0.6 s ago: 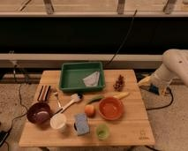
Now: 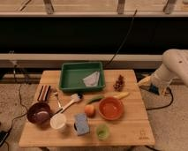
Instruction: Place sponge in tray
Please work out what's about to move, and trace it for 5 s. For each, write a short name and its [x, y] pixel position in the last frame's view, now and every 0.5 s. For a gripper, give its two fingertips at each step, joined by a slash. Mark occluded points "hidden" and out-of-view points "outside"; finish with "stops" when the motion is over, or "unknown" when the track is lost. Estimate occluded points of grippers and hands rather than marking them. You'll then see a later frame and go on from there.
robot's right gripper: [158, 100]/[138, 89] [158, 100]/[138, 89] [158, 100]/[138, 89] [158, 100]/[138, 89] [158, 100]/[137, 89] [147, 107]/[125, 99] [129, 116]/[106, 114] [112, 122]/[89, 126] [113, 122]/[89, 126] [104, 118]/[81, 122] [92, 113]/[70, 118]

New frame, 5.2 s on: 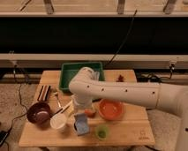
blue sponge: [82, 124] [82, 124] [82, 124] [84, 115] [86, 106] [86, 100] [86, 96] [84, 83] [82, 72] [79, 71] [77, 74]
robot's right gripper: [92, 113]/[70, 119] [92, 116]/[71, 122] [91, 118]/[71, 123] [85, 119]/[79, 121] [85, 107]/[84, 107] [86, 94]/[84, 94] [85, 93]/[84, 93] [83, 80]/[82, 80] [82, 68]/[81, 68] [79, 69]/[78, 69] [80, 73]/[71, 72]

